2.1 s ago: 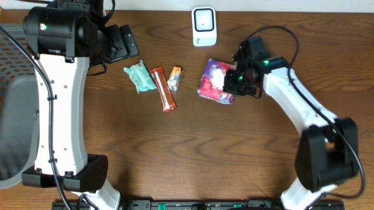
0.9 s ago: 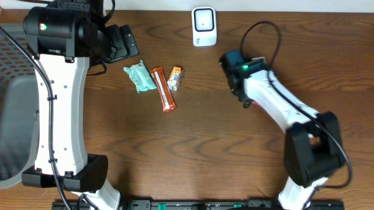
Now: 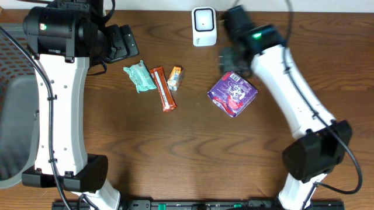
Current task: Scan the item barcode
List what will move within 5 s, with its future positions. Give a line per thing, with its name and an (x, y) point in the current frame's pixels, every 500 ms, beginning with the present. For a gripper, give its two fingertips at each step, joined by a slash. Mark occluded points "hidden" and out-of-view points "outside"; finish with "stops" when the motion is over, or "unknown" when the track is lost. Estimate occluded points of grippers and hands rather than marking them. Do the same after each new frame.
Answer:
purple and pink pack: (233, 93) (233, 93) (233, 93) (233, 93) (236, 91) (235, 89) (218, 93) (203, 95) (191, 85) (216, 84) (234, 87)
right gripper: (224, 55)/(226, 70) (234, 75)/(231, 89) (203, 87)/(210, 102) (198, 87)/(205, 104) (210, 89)/(217, 104) (221, 90)/(226, 102) (205, 88)/(211, 97) (195, 88)/(198, 95) (188, 79)/(189, 84) (219, 78)/(221, 81) (240, 76)/(240, 85)

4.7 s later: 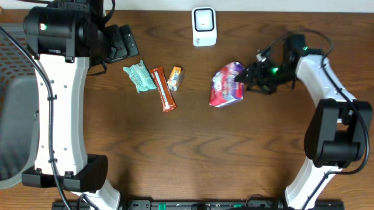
purple and pink pack: (227, 85) (239, 89) (232, 85) (220, 51) (212, 20) (253, 22) (316, 43) (342, 57) stops
small orange packet: (175, 78) (175, 78) (175, 78) (175, 78) (175, 78) (175, 78) (175, 78) (175, 78) (175, 78) (179, 77) (185, 75)
right gripper: (236, 78)/(237, 82) (243, 75)/(241, 86) (236, 77)/(234, 86) (225, 52)/(225, 57) (215, 25)/(216, 30) (257, 25)/(258, 31) (317, 38)/(319, 43) (328, 29)/(333, 37) (241, 43)/(246, 52) (190, 61)/(193, 71) (194, 64)/(195, 75)

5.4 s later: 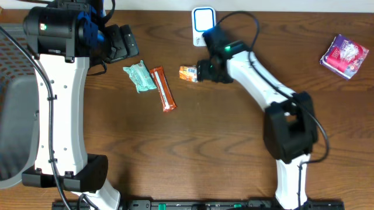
small orange packet: (189, 73) (189, 73) (189, 73) (186, 83) (184, 86) (184, 86) (184, 87) (184, 88) (185, 90) (203, 65) hidden
right gripper: (198, 66)/(198, 78) (191, 55)/(194, 71) (185, 65)/(192, 79) (173, 82)/(181, 95) (183, 70)/(190, 84) (184, 76)/(190, 84) (184, 80)/(189, 87) (185, 83)/(188, 89) (185, 85)/(187, 91) (203, 63)/(205, 67) (200, 38)/(202, 45)

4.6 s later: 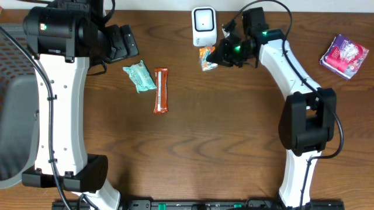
small orange packet: (208, 58) hidden hidden hidden hidden (345, 88) (349, 91) stops
red snack bar: (161, 90) (161, 90) (161, 90) (161, 90) (161, 90) (161, 90) (161, 90) (161, 90) (161, 90) (159, 89) (168, 86)
right gripper: (207, 57)/(210, 61) (199, 34)/(200, 41) (201, 32)/(203, 39) (223, 38)/(225, 45) (283, 58)/(286, 64) (342, 77)/(347, 83) (309, 57)/(317, 64) (217, 48)/(221, 55) (168, 69)/(168, 79) (160, 80)/(159, 89) (169, 80)/(169, 87)

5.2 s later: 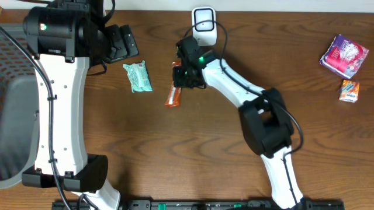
red snack bar: (175, 84) (187, 84) (187, 84) (187, 84) (187, 84) (188, 84) (189, 85) (190, 86) hidden (226, 92) (226, 92)
right gripper: (175, 77)/(175, 84) (199, 70)/(203, 83) (208, 71)/(213, 82) (206, 81)/(211, 91) (191, 68)/(193, 79) (185, 67)/(187, 77) (186, 73)/(188, 81) (189, 79)/(191, 86) (202, 83)/(204, 89) (200, 85)/(202, 96) (209, 67)/(213, 81)

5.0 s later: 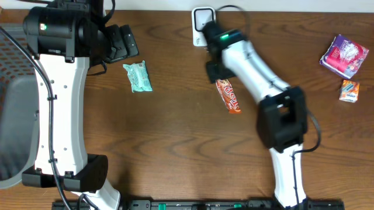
red snack bar: (226, 92) (226, 92) (214, 88) (206, 71) (212, 69) (216, 91) (213, 90) (210, 85) (205, 37) (213, 24) (264, 31)
right gripper: (209, 67)/(213, 81) (221, 79)/(221, 93) (213, 82)/(214, 90) (203, 64)/(206, 71) (207, 64)/(209, 71) (203, 73)/(207, 88) (206, 84)/(210, 93) (201, 80)/(205, 89) (199, 38)/(201, 46) (208, 27)/(210, 34) (259, 29)/(261, 36)

